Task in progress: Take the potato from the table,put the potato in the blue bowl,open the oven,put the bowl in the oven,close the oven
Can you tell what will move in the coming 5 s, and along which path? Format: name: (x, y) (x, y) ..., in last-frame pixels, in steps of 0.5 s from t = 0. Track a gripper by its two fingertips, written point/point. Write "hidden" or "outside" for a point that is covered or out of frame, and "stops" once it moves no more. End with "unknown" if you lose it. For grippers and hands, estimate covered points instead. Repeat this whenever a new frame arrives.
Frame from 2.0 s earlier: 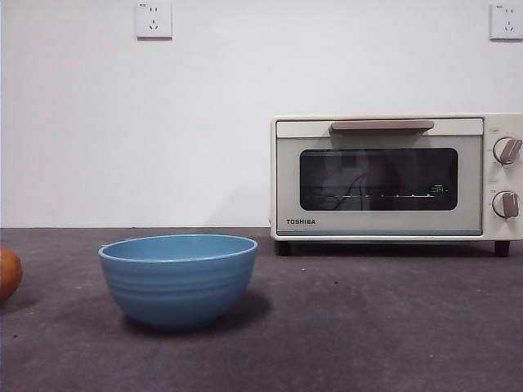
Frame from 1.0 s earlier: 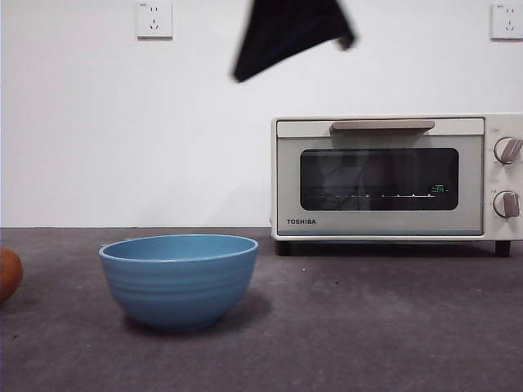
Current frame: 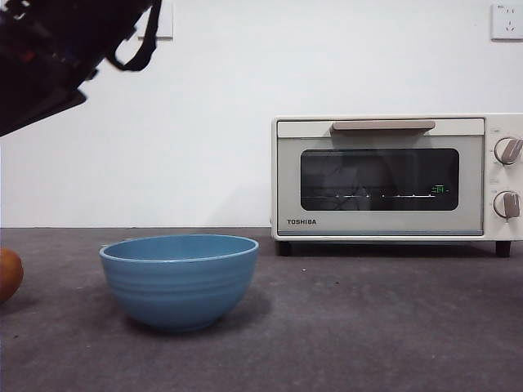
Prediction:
brown potato: (3, 276) (3, 276) (3, 276) (3, 276) (33, 114) (149, 99) (192, 201) (169, 229) (159, 226) (127, 193) (125, 272)
blue bowl: (178, 280) (178, 280) (178, 280) (178, 280) (178, 280) (178, 280) (179, 277) (142, 288) (123, 296) (110, 301) (110, 301)
black robot gripper: (0, 139)/(0, 144) (0, 166)/(0, 172) (0, 246)/(1, 252) (0, 271)/(4, 271) (15, 118)/(55, 133) (137, 92)/(191, 127) (177, 208)/(233, 220) (153, 237)/(218, 251) (141, 230)/(208, 247) (106, 192)/(186, 213) (175, 91)/(253, 105)

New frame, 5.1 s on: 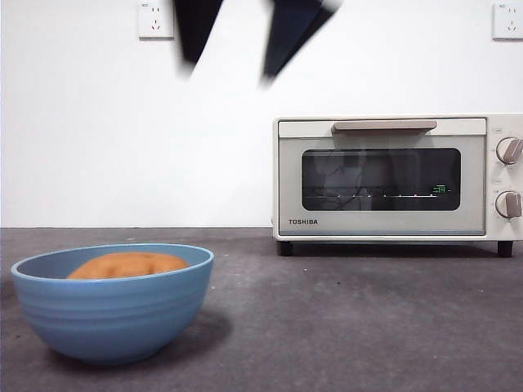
oven door with glass window: (379, 176) (379, 176) (379, 176) (379, 176) (379, 176) (382, 176) (388, 185) (395, 210) (400, 242) stops
black robot gripper: (189, 70)/(266, 82) (176, 58)/(180, 56) (315, 57)/(319, 54) (350, 98)/(353, 94) (357, 120)/(361, 117) (365, 123)/(370, 121) (383, 150)/(389, 147) (412, 202)/(418, 198) (440, 234)/(446, 231) outside outside

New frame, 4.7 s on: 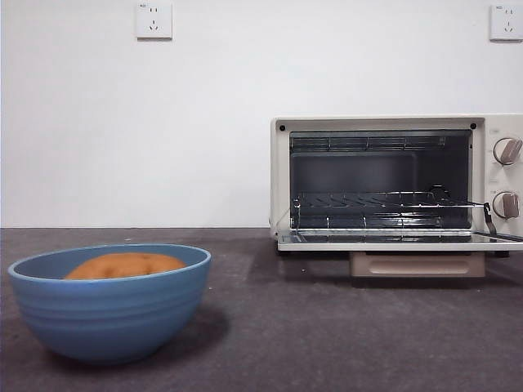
brown potato: (124, 288) (124, 288) (125, 288) (141, 282) hidden (378, 164) (389, 163) hidden hidden hidden hidden
blue bowl: (110, 301) (110, 301) (111, 300) (128, 295) (279, 218) (361, 176) (387, 170) (390, 175) stops
black robot gripper: outside outside (179, 191)/(255, 221) (212, 271)/(223, 273) (341, 198)/(348, 200) (409, 166)/(414, 168) (428, 163)/(434, 165) (429, 163)/(439, 164) (442, 105)/(456, 106) (459, 40)/(475, 42) outside

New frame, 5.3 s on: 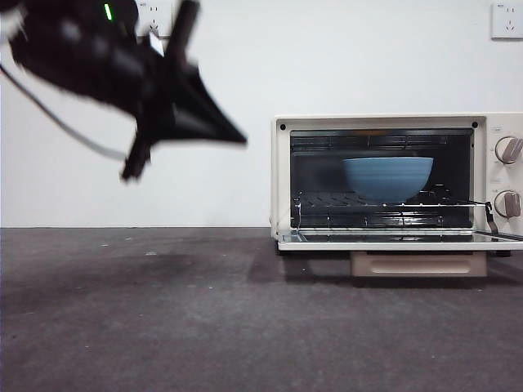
blue bowl: (388, 178) (388, 178) (388, 178) (388, 177) (379, 168) (377, 170) stops
oven door with glass window: (400, 242) (400, 242) (400, 242) (400, 234) (391, 181) (384, 176) (379, 176) stops
black robot gripper: (244, 144)/(247, 140) (251, 251)/(255, 248) (280, 269)/(284, 266) (284, 254)/(288, 251) (311, 175)/(315, 172) (295, 133)/(299, 130) (299, 104)/(303, 101) outside outside outside outside

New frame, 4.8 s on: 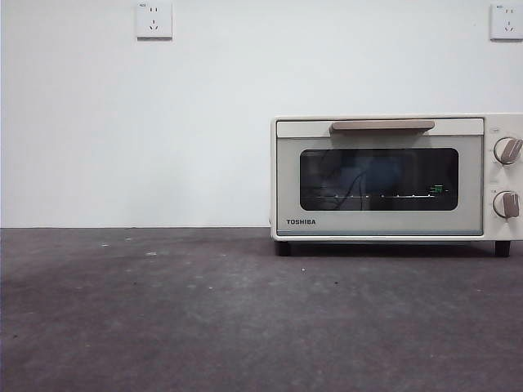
black robot gripper: outside outside outside outside (443, 43)/(448, 46) (425, 32)/(430, 35) (424, 31)/(429, 34) (424, 31)/(429, 34) (423, 31)/(428, 34) (424, 31)/(429, 34) (443, 19)/(448, 23)

